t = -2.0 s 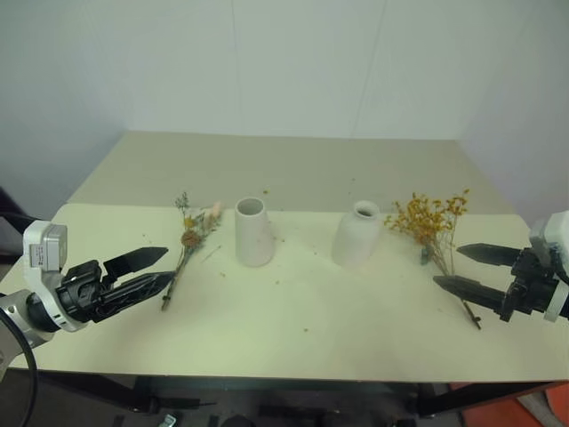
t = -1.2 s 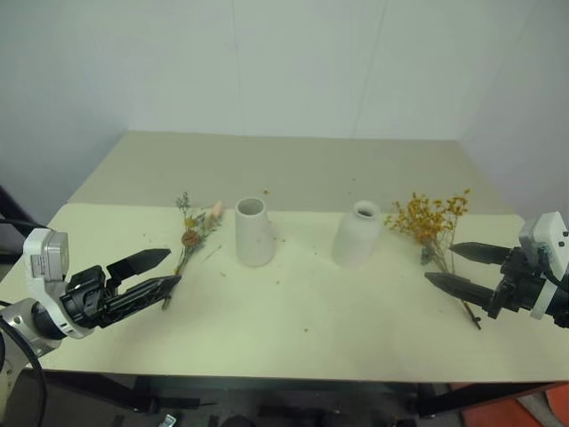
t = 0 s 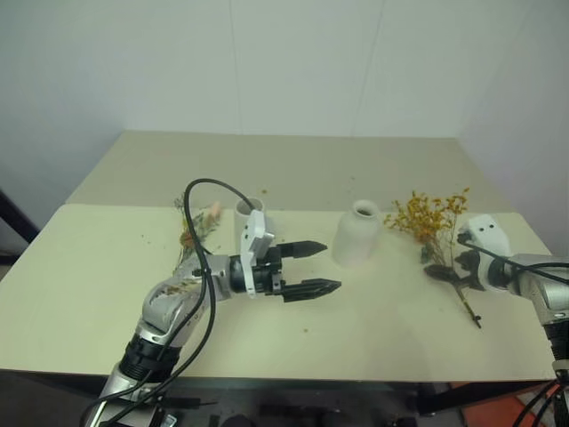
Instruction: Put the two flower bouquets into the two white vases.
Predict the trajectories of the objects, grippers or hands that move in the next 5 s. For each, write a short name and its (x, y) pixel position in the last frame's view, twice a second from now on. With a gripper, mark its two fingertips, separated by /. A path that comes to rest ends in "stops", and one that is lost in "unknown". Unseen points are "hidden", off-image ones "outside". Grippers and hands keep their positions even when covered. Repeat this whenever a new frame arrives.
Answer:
yellow flower bouquet: (435, 240) (437, 238) (456, 183) (498, 88) (469, 86) (432, 101) (400, 115) (402, 137) (404, 159) (403, 164) (402, 164)
left gripper: (327, 246)/(341, 284) (321, 248)/(336, 284) (304, 241)/(320, 276) (297, 237)/(313, 270) (297, 235)/(313, 268) (295, 235)/(313, 268) (294, 235)/(312, 268) (293, 236)/(311, 269) (293, 237)/(310, 269) (248, 251)/(271, 273) (198, 249)/(206, 258)
right gripper: (454, 259)/(423, 269) (442, 259)/(436, 262) (451, 224)/(445, 230) (477, 109)/(472, 111) (441, 111)/(435, 112) (400, 135)/(395, 137) (366, 156)/(361, 158) (386, 171)/(366, 176) (406, 186)/(371, 193) (396, 238)/(368, 260) (349, 251)/(333, 285)

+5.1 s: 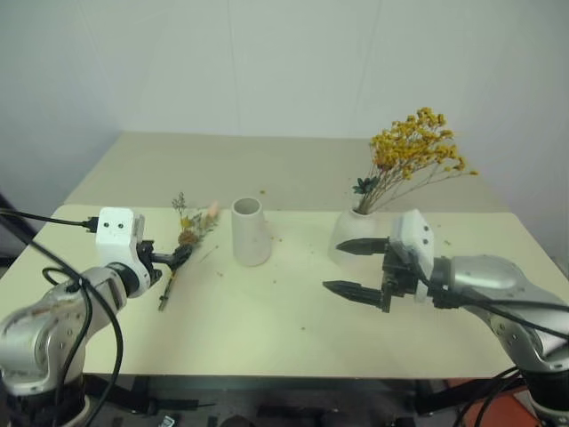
mixed bouquet with pine cone: (188, 242) (188, 242) (188, 240) (167, 187) (147, 119) (173, 59) (236, 77) (240, 92) (222, 80) (211, 78) (219, 105)
left gripper: (189, 246)/(191, 252) (188, 254)/(190, 260) (190, 255)/(194, 259) (168, 210)/(173, 213) (153, 150)/(159, 151) (189, 89)/(193, 92) (247, 113)/(251, 117) (252, 131)/(256, 135) (236, 115)/(240, 118) (227, 113)/(232, 115) (233, 146)/(236, 149)
right gripper: (335, 247)/(322, 283) (328, 259)/(320, 294) (336, 261)/(329, 298) (337, 254)/(326, 290) (336, 246)/(321, 281) (338, 234)/(315, 266) (344, 238)/(318, 268) (347, 240)/(320, 268) stops

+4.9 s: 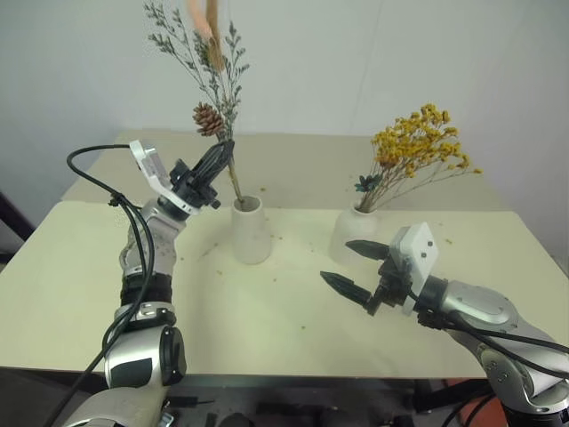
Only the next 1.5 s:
mixed bouquet with pine cone: (216, 98) (232, 135) (230, 153) (229, 171)
left gripper: (230, 140)/(234, 142) (242, 173)/(246, 176) (216, 194)/(227, 207) (189, 215)/(208, 238)
right gripper: (345, 244)/(320, 272) (348, 244)/(322, 273) (365, 245)/(339, 274) (382, 246)/(357, 276)

